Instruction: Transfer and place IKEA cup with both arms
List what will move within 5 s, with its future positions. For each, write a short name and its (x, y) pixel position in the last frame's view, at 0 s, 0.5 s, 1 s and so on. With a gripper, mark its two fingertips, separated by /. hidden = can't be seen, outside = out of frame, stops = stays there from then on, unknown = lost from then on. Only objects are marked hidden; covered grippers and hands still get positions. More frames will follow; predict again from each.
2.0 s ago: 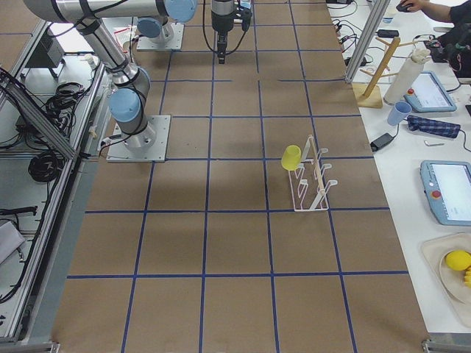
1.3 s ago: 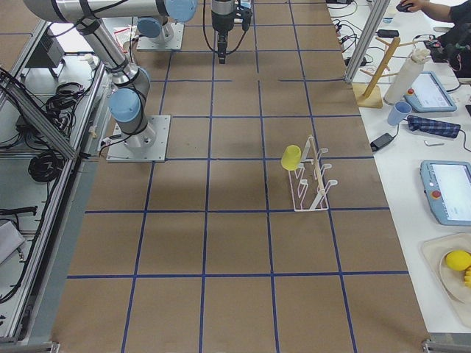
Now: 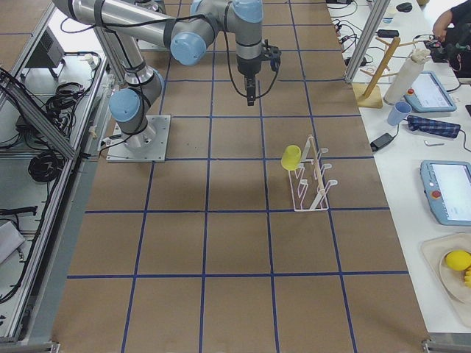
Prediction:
yellow plastic cup: (291, 157) (291, 157) (291, 157) (291, 157) (291, 157) (291, 157) (291, 156) (291, 155) (290, 148) (289, 135) (277, 92)
robot's right gripper: (250, 88)/(251, 105) (267, 113)/(272, 131) (284, 129)/(290, 147) (289, 138)/(296, 156) (289, 143)/(296, 160) (289, 144)/(295, 162) (289, 146)/(295, 162) (289, 147)/(294, 160) (290, 139)/(295, 151) (288, 125)/(293, 137) (277, 83)/(280, 95)

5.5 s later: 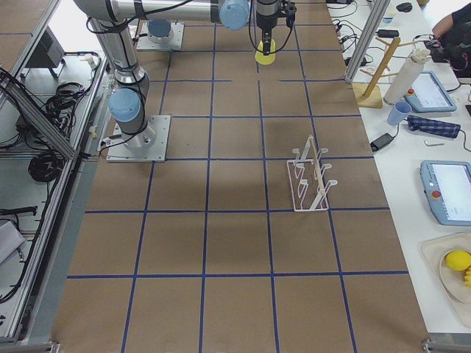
robot's left gripper: outside outside (249, 1)/outside (249, 3)/outside (246, 6)/outside (248, 6)/outside (250, 2)/outside outside outside outside outside
robot's right gripper: (267, 44)/(267, 56) outside/(257, 14) outside outside/(253, 1) outside/(252, 0) outside outside outside outside/(251, 1) outside/(259, 6) (282, 14)/(267, 32)

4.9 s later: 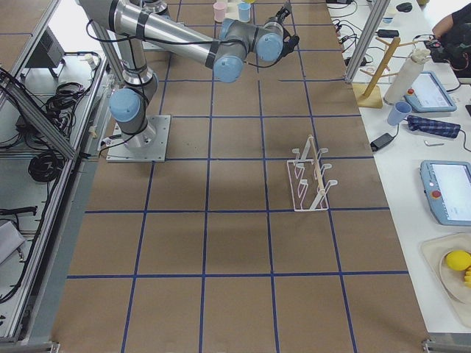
robot's left gripper: outside (241, 0)/(241, 0) outside outside outside outside outside outside outside/(248, 0) (248, 0)/(248, 1) outside
robot's right gripper: (284, 8)/(268, 26) (272, 31)/(258, 50) (259, 47)/(247, 64) (246, 54)/(238, 68) (241, 53)/(238, 68) (239, 53)/(236, 68) (238, 52)/(235, 67) (238, 52)/(235, 67) stops

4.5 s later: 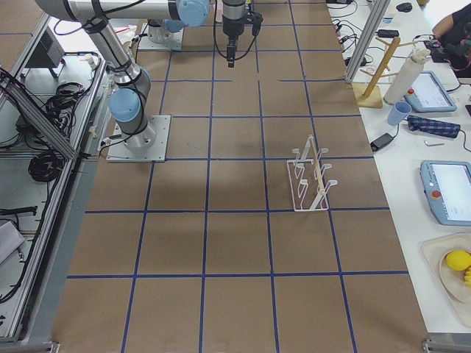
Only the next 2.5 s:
robot's left gripper: (248, 0)/(248, 1) outside outside outside outside outside

